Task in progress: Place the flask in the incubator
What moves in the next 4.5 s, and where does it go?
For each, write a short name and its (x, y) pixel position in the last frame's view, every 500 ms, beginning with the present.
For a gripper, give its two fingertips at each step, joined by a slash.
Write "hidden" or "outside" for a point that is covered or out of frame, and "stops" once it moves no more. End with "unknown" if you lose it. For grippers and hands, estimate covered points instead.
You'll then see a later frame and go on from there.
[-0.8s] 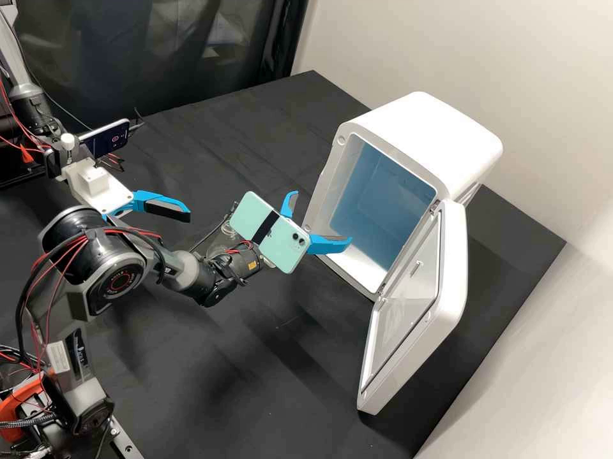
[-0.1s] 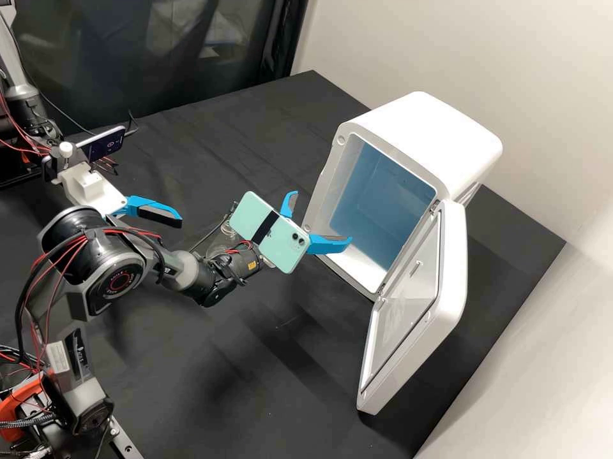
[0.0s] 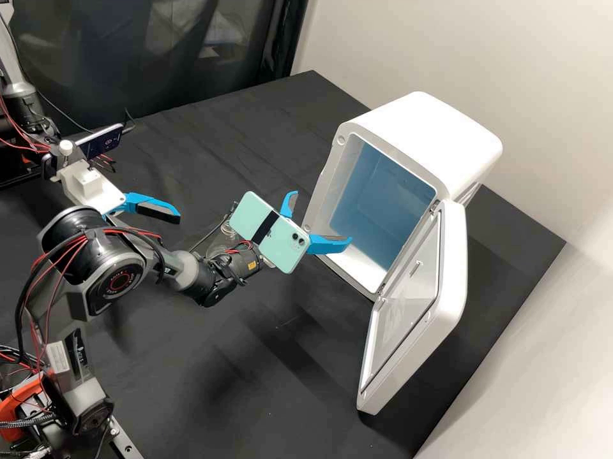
robot's left gripper: (100, 259)/(176, 214) (112, 239)/(177, 192) (104, 232)/(171, 185) (98, 243)/(166, 197) (102, 254)/(167, 210) (128, 246)/(180, 202) (126, 227)/(181, 191) (123, 226)/(178, 190) (131, 227)/(180, 191) (136, 223)/(182, 187)

